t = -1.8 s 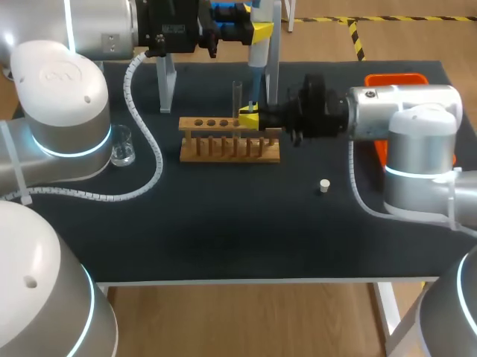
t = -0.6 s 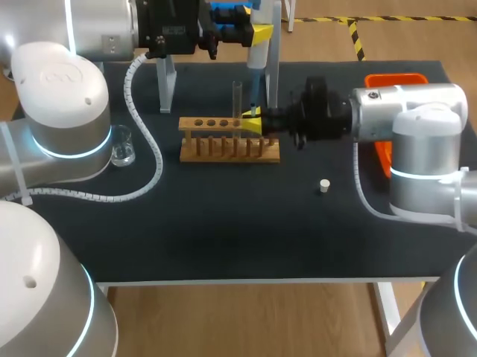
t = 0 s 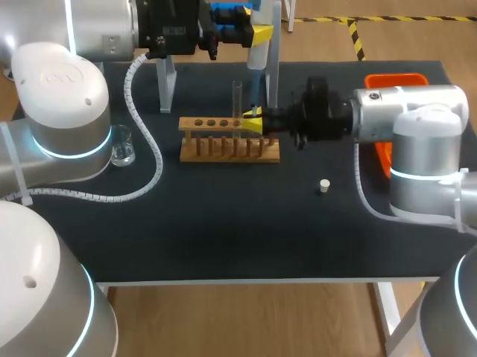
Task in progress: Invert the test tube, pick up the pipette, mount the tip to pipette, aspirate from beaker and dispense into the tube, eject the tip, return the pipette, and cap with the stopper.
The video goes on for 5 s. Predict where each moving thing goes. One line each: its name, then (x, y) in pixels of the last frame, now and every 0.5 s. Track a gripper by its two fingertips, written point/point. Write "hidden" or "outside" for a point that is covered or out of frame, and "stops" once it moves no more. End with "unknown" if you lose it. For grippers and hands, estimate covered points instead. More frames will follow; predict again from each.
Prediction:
white pipette with blue plunger: (260, 30) (260, 30) (261, 28) (261, 26) (262, 24) (260, 28) (260, 30) (252, 29) (241, 28) (186, 32) (134, 39)
blue pipette tip: (254, 106) (253, 104) (253, 102) (253, 99) (253, 97) (252, 104) (251, 107) (244, 107) (235, 106) (189, 107) (144, 111)
robot's left gripper: (268, 19)/(272, 28) (268, 19)/(272, 28) (268, 19)/(272, 27) (268, 17)/(272, 26) (269, 13)/(273, 22) (268, 19)/(272, 28) (268, 19)/(272, 28) (268, 19)/(272, 28) (255, 15)/(259, 24) (188, 20)/(193, 29) (130, 29)/(134, 37)
robot's right gripper: (240, 122)/(240, 120) (238, 120)/(238, 118) (237, 116)/(237, 114) (237, 113)/(237, 111) (237, 108)/(237, 105) (240, 126)/(240, 110) (261, 153)/(258, 123) (266, 155)/(263, 124) stops

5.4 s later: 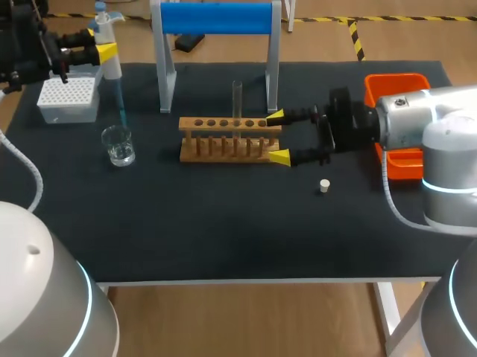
robot's right gripper: (266, 155)/(263, 124) (266, 155)/(263, 124) (266, 155)/(263, 124) (254, 158)/(255, 129) (215, 160)/(224, 131) (194, 167)/(207, 140) (180, 173)/(194, 145) (171, 177)/(184, 148) stops

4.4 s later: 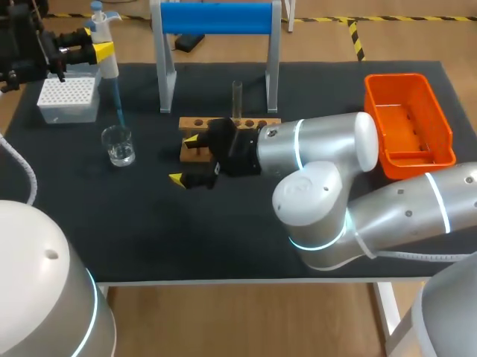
white pipette with blue plunger: (104, 45) (101, 50) (98, 56) (95, 62) (98, 71) (98, 77) (98, 80) (98, 84) stops
blue pipette tip: (120, 114) (120, 117) (119, 121) (116, 126) (117, 131) (116, 135) (115, 135) (114, 138) (116, 140) stops
robot's left gripper: (109, 36)/(113, 44) (109, 36)/(113, 44) (103, 47)/(107, 54) (99, 52)/(103, 59) (102, 62)/(106, 69) (102, 69)/(106, 76) (102, 71)/(106, 78) (102, 76)/(106, 82) stops

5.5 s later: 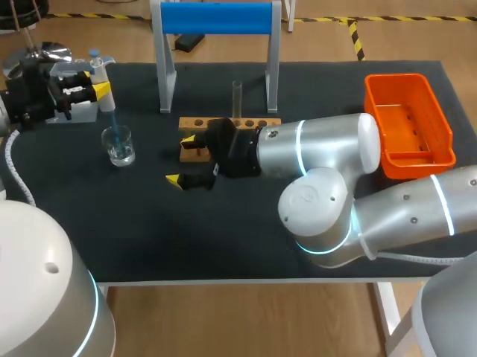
robot's right gripper: (166, 178)/(179, 148) (175, 168)/(186, 137) (192, 140)/(199, 108) (203, 93)/(207, 62) (195, 78)/(194, 48) (183, 68)/(181, 37) (145, 36)/(146, 26) (116, 38)/(116, 38) (102, 45)/(102, 45) (91, 47)/(91, 47) (87, 50)/(87, 50)

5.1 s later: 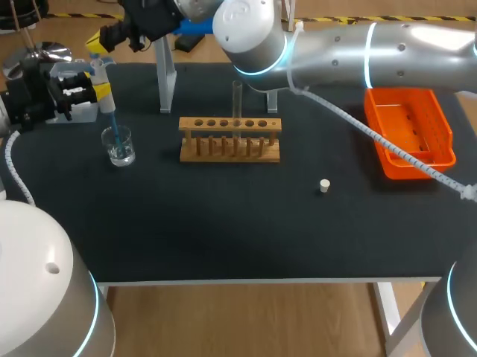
robot's right gripper: (87, 50)/(87, 50) (87, 53)/(87, 53) (89, 56)/(89, 56) (91, 61)/(91, 61) (89, 57)/(89, 56) (116, 48)/(114, 26) (196, 55)/(191, 24) (261, 71)/(256, 40) (272, 100)/(266, 71) (262, 120)/(259, 91) (263, 119)/(259, 90)

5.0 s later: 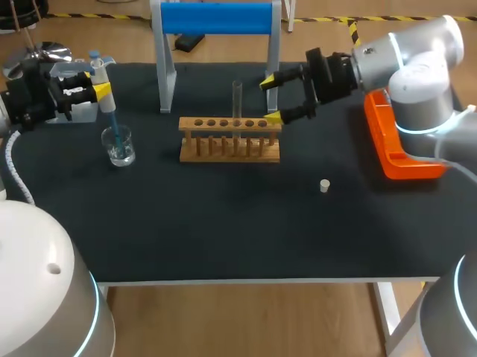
white pipette with blue plunger: (102, 86) (102, 86) (102, 86) (102, 86) (102, 86) (102, 86) (100, 79) (102, 62) (113, 39) (167, 12) (201, 4)
blue pipette tip: (118, 141) (118, 141) (118, 141) (118, 141) (118, 141) (118, 140) (116, 135) (116, 121) (121, 101) (168, 84) (199, 80)
robot's left gripper: (105, 77)/(109, 83) (105, 77)/(109, 83) (105, 77)/(109, 83) (105, 77)/(109, 83) (105, 77)/(109, 83) (105, 77)/(109, 83) (104, 71)/(108, 78) (101, 55)/(106, 63) (117, 28)/(121, 37) outside/(179, 6) outside
robot's right gripper: (263, 119)/(259, 90) (247, 117)/(242, 90) (233, 114)/(229, 88) (227, 116)/(223, 89) stops

